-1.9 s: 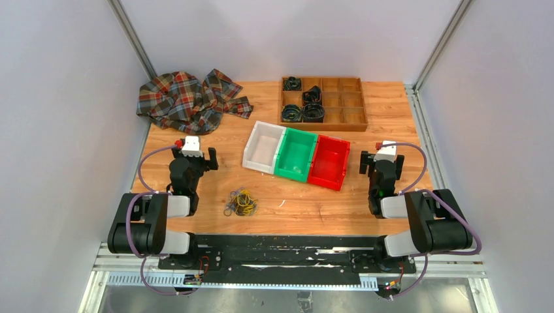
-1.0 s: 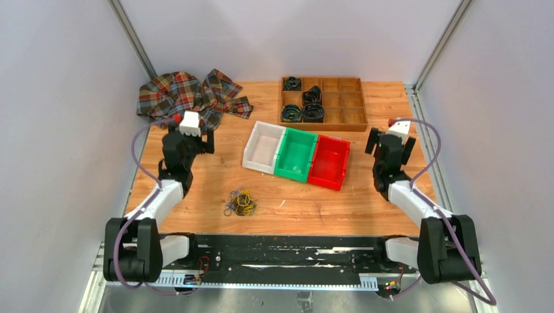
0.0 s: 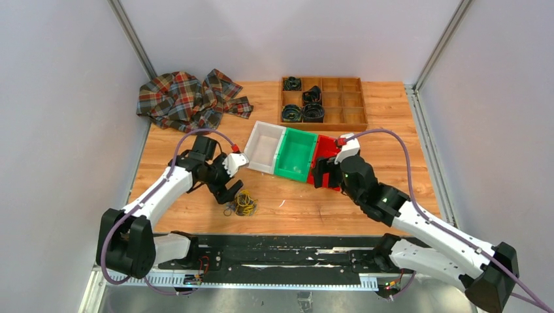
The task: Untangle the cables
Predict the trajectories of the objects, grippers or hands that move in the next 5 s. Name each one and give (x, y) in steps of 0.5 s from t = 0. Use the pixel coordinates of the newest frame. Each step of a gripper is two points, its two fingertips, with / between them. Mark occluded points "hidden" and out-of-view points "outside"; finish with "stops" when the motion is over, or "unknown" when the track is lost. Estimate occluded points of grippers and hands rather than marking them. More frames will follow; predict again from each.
yellow cable bundle: (243, 204) (243, 204) (243, 204) (244, 203) (241, 201) (241, 201) (240, 198) (239, 194) (233, 193) (238, 202) (242, 202)
thin blue cable: (235, 202) (235, 202) (235, 202) (236, 201) (237, 197) (238, 197) (237, 192) (237, 188) (232, 187) (236, 195) (237, 194)
thin black cable: (241, 204) (241, 204) (240, 204) (240, 203) (237, 201) (238, 201) (238, 197) (237, 193) (232, 192) (236, 202) (239, 202)
robot's left gripper: (223, 180)/(234, 199) (221, 189)/(228, 202) (224, 186)/(230, 197) (227, 191)/(229, 197) (228, 185)/(228, 185) (227, 188)/(230, 195) (229, 189)/(231, 192) (230, 186)/(230, 186) (228, 176)/(228, 176) (232, 175)/(232, 175) (235, 172)/(235, 172)
robot's right gripper: (312, 169)/(336, 163) (306, 175)/(325, 169) (299, 182)/(315, 175) (296, 185)/(313, 177) (289, 185)/(308, 175) (280, 186)/(301, 174) (282, 186)/(302, 174) (289, 186)/(308, 174) (261, 185)/(281, 170) (237, 178)/(256, 163) (230, 177)/(249, 162)

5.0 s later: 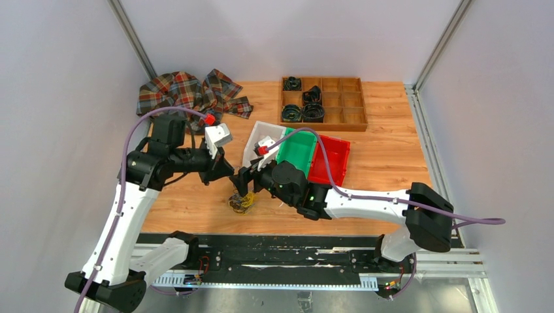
thin blue cable: (237, 194) (236, 191) (236, 188) (236, 185) (233, 175) (229, 166) (231, 160) (238, 155) (245, 150) (264, 147) (264, 137)
robot's left gripper: (234, 172)/(234, 172) (230, 169)/(230, 169) (230, 170)/(230, 170) (233, 155)/(233, 155) (226, 123)/(226, 123) (218, 103)/(218, 103) (214, 95)/(214, 95) (199, 81)/(199, 81) (226, 107)/(226, 107) (254, 115)/(254, 115) (263, 112)/(263, 112)
robot's right gripper: (230, 176)/(249, 162) (235, 176)/(253, 161) (230, 170)/(248, 157) (225, 172)/(243, 160) (242, 181)/(257, 172) (240, 181)/(257, 168) (218, 179)/(230, 168) (234, 198)/(243, 190) (256, 189)/(274, 175) (308, 195)/(328, 182) (316, 191)/(338, 182)

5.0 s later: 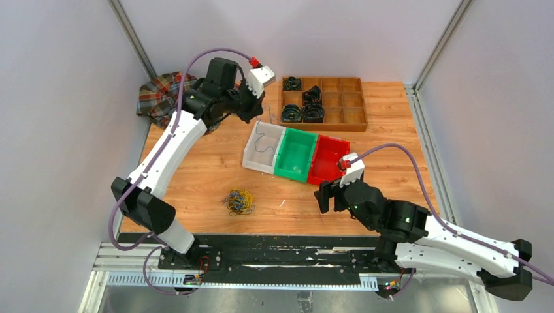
thin blue cable: (264, 137) (262, 144) (262, 148) (263, 147) stops
robot's left gripper: (263, 112)/(263, 112) (259, 123)/(259, 123) (262, 138)/(262, 138) (259, 129)/(270, 144) (246, 138)/(255, 160) (230, 187)/(234, 203) (224, 185)/(235, 195) (238, 188)/(240, 190) (232, 186)/(239, 193) (233, 194)/(238, 198) (238, 192)/(238, 192)
robot's right gripper: (316, 191)/(339, 182) (313, 190)/(335, 182) (311, 190)/(333, 182) (311, 186)/(334, 178) (309, 185)/(332, 177) (301, 190)/(323, 180) (297, 190)/(319, 180) stops

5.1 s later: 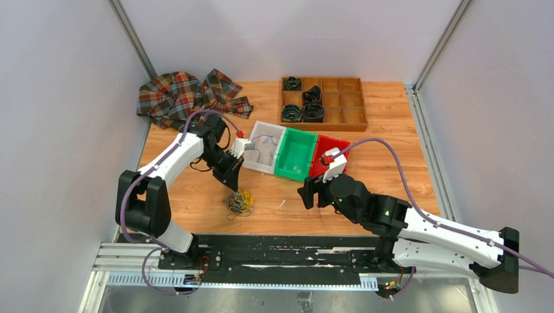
yellow cable bundle: (241, 201) (242, 196) (244, 197) (245, 198) (248, 199) (255, 201) (262, 196) stops
thin black cable: (238, 205) (240, 184) (238, 175) (236, 166) (230, 153) (201, 115) (215, 128) (227, 140) (235, 145) (238, 148) (241, 150)
robot's left gripper: (238, 189)/(238, 189) (237, 157)/(237, 157) (237, 143)/(237, 143) (232, 125)/(232, 125) (216, 100)/(216, 100) (176, 58)/(176, 58) (186, 68)/(186, 68) (209, 87)/(209, 87) (205, 88)/(205, 88) (206, 89)/(206, 89) (210, 87)/(210, 87)
robot's right gripper: (299, 188)/(318, 179) (260, 183)/(281, 170) (230, 177)/(249, 163) (229, 181)/(242, 171) (246, 194)/(255, 187) (257, 196)/(260, 194) (239, 176)/(255, 165) (233, 161)/(244, 151) (236, 171)/(247, 161) (236, 171)/(245, 161) (242, 168)/(251, 159)

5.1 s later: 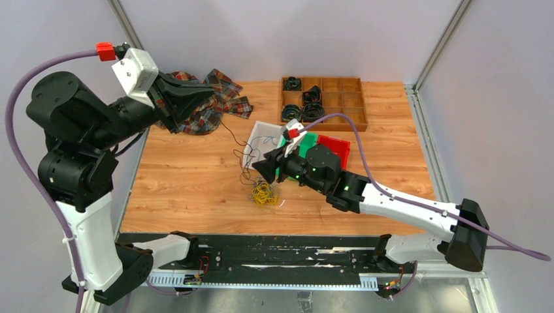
yellow cable bundle: (264, 194) (265, 193) (265, 193) (265, 193) (265, 193) (265, 193) (265, 193) (265, 193) (266, 194) (266, 196) (257, 203)
thin black cable: (242, 151) (271, 143) (290, 141) (294, 148) (297, 155) stops
robot's left gripper: (215, 87)/(215, 87) (270, 95)/(270, 95) (284, 91)/(284, 91) (295, 107)/(295, 107) (296, 139)/(296, 139) (293, 146)/(293, 146) (290, 135)/(298, 153) (270, 138)/(279, 160) (253, 180)/(258, 197) (262, 184)/(263, 195) (244, 208)/(244, 208)
robot's right gripper: (253, 163)/(263, 155) (306, 150)/(319, 147) (318, 156)/(331, 154) (318, 160)/(331, 158) (325, 157)/(338, 156) (327, 158)/(340, 158) (329, 159)/(343, 158) (324, 160)/(339, 158) (313, 173)/(326, 171) (308, 184)/(320, 180) (299, 185)/(311, 181)

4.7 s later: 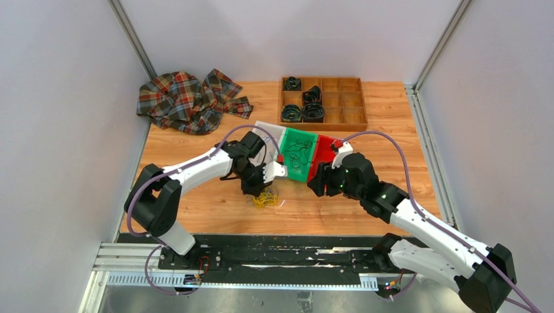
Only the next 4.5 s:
yellow cable bundle: (266, 197) (248, 209) (246, 209) (245, 206) (260, 196) (263, 198) (260, 203) (257, 205) stops
robot's left gripper: (259, 194)/(259, 196) (241, 206)/(241, 206) (239, 206)/(239, 206) (236, 204)/(236, 204) (235, 174)/(238, 199) (244, 162)/(250, 185) (247, 167)/(251, 186) (253, 182)/(257, 200) (258, 185)/(258, 186) (256, 186)/(256, 186)
robot's right gripper: (308, 184)/(320, 180) (283, 191)/(295, 186) (260, 197)/(270, 194) (265, 184)/(266, 184) (270, 165)/(270, 165) (259, 169)/(259, 169) (250, 176)/(250, 176) (248, 178)/(249, 177) (245, 175)/(246, 175) (251, 182)/(259, 168)

